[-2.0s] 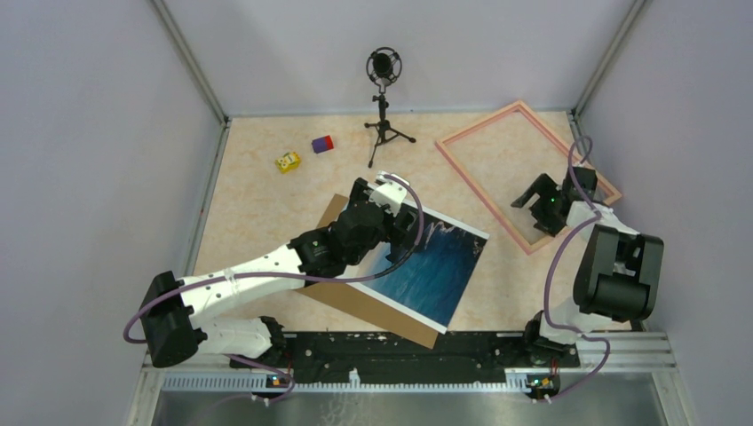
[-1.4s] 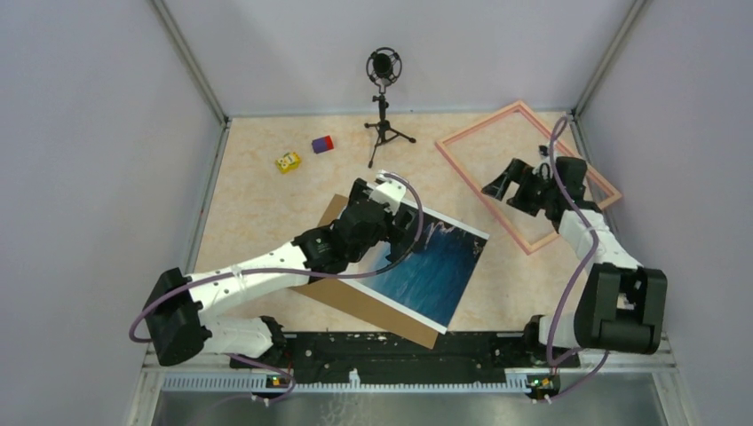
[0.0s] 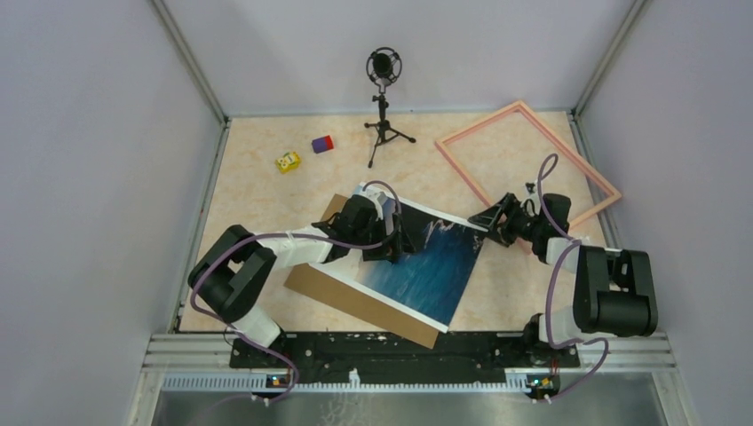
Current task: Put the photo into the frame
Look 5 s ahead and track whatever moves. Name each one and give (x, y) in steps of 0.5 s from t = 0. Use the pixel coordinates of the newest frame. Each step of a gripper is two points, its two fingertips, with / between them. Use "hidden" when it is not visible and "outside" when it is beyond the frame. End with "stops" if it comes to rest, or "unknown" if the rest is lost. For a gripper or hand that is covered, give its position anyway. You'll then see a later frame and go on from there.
seascape photo with white back: (400, 252) (400, 252) (445, 175) (490, 97) (515, 145) (510, 175) (514, 182) stops
robot's left gripper: (391, 256)/(415, 251) (389, 256)/(414, 253) (387, 226)/(413, 229) (372, 205)/(400, 215) (373, 208)/(401, 219) (372, 209)/(401, 220) (376, 213)/(404, 226) stops
robot's right gripper: (470, 218)/(479, 229) (463, 225)/(468, 230) (487, 191)/(487, 191) (561, 76)/(561, 76) (503, 195)/(503, 195) (496, 217)/(509, 185) (481, 193)/(503, 202) (582, 221)/(586, 242) (585, 221)/(586, 228) stops

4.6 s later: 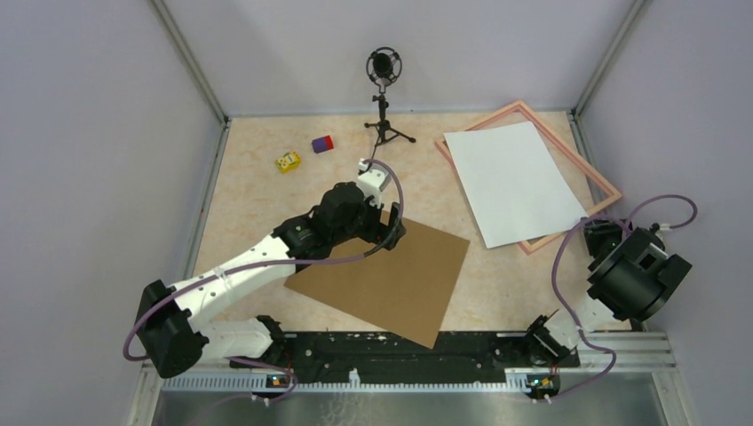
seascape photo with white back: (513, 182) (518, 182) (524, 181) (519, 175) (517, 173) (522, 172) stops
robot's right gripper: (585, 218)/(587, 228) (586, 222)/(587, 223) (606, 201)/(606, 202) (601, 185)/(601, 185) (595, 175)/(595, 175) (622, 168)/(622, 168) (614, 163)/(621, 171) (498, 182)/(513, 194) (478, 191)/(487, 198) (481, 187)/(492, 194) (461, 175)/(482, 184)

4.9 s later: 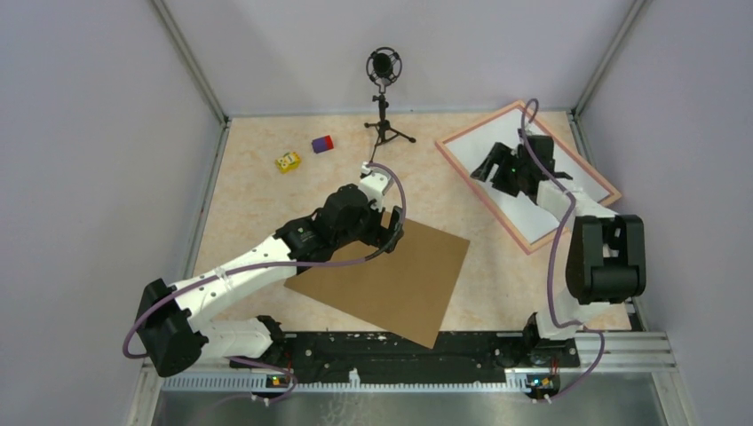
brown backing board: (380, 266) (380, 266) (380, 266) (380, 266) (380, 266) (379, 263) (377, 255) (376, 247) (371, 231) (436, 173) (483, 137)
robot's left gripper: (373, 217)/(402, 232) (373, 248)/(402, 253) (327, 245)/(356, 235) (320, 253)/(349, 241) (305, 240)/(335, 229) (305, 285)/(334, 268) (322, 295)/(347, 274) (325, 298)/(350, 276) (326, 295)/(351, 275) (344, 217)/(368, 218) (352, 210)/(378, 219)
robot's right gripper: (472, 175)/(491, 184) (450, 234)/(470, 242) (461, 234)/(484, 242) (486, 210)/(512, 213) (470, 223)/(491, 224) (433, 224)/(458, 219) (449, 237)/(470, 244) (433, 216)/(442, 225) (425, 213)/(425, 213) (458, 167)/(458, 166) (486, 116)/(486, 115)

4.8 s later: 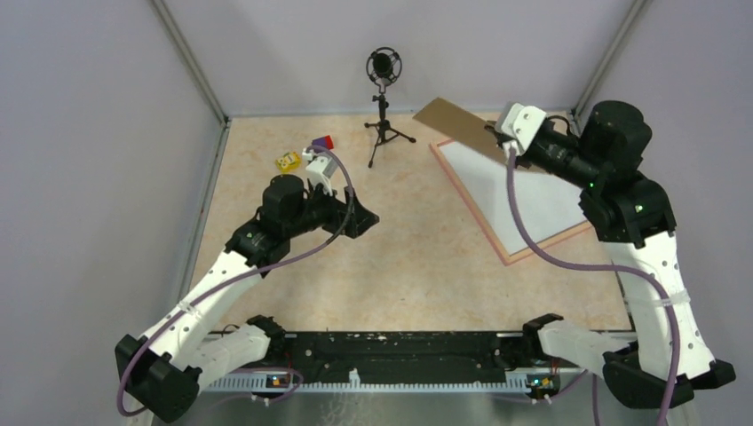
brown backing board: (482, 135) (483, 139) (484, 143) (486, 153) (488, 177) (488, 177) (487, 176) (488, 171) (493, 157) (517, 164) (520, 172)
robot's left gripper: (353, 209)/(378, 217) (354, 215)/(380, 223) (357, 217)/(382, 224) (359, 221)/(383, 228) (360, 225)/(384, 231) (365, 218)/(389, 224) (367, 201)/(392, 208) (367, 201)/(392, 208) (369, 204)/(393, 211) (376, 208)/(399, 216) (377, 209)/(400, 217)
robot's right gripper: (486, 123)/(486, 123) (481, 134)/(481, 133) (473, 146)/(472, 146) (474, 183)/(471, 168) (437, 243)/(445, 206) (447, 226)/(465, 243) (475, 217)/(476, 231) (478, 216)/(479, 216) (502, 194)/(502, 195) (557, 194)/(557, 194) (551, 212)/(551, 212)

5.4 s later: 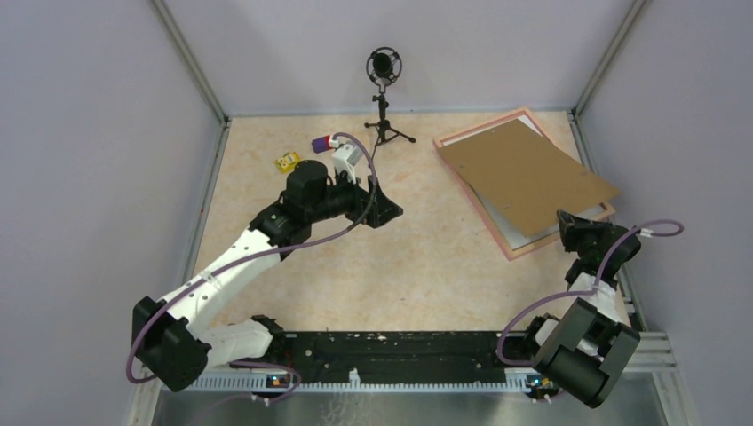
robot's right gripper: (562, 212)/(562, 213) (563, 218)/(562, 218) (559, 204)/(558, 210) (566, 201)/(566, 201) (558, 209)/(558, 209) (555, 206)/(555, 206) (560, 208)/(560, 208) (554, 207)/(554, 207) (555, 205)/(555, 205) (556, 210)/(556, 210) (546, 205)/(546, 206)

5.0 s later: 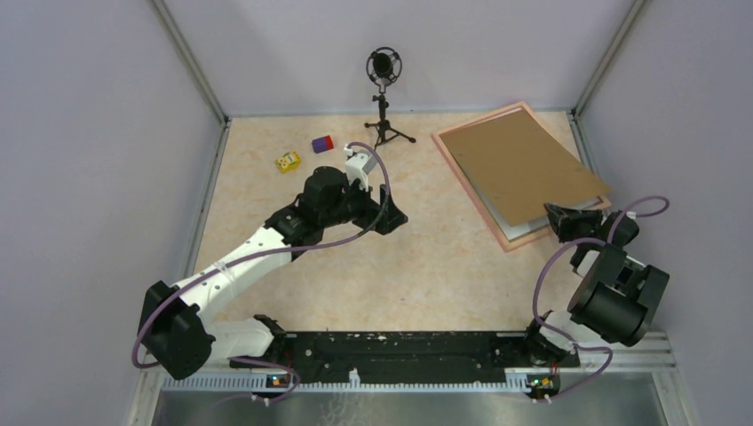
brown backing board: (522, 165) (521, 162) (516, 168) (515, 168) (518, 174) (523, 188) (529, 202) (531, 206) (530, 204) (525, 197) (525, 197)
pink wooden picture frame: (516, 171) (515, 168) (515, 168) (515, 168) (518, 174) (523, 188) (529, 202) (531, 206) (530, 204) (525, 197) (525, 197)
robot's right gripper: (546, 205)/(546, 206) (546, 203)/(546, 204) (543, 190)/(547, 218) (544, 194)/(555, 225) (544, 199)/(555, 230) (548, 208)/(560, 239) (540, 249)/(563, 277) (520, 249)/(545, 275) (515, 243)/(539, 270) (503, 230)/(524, 257) (501, 223)/(520, 249)

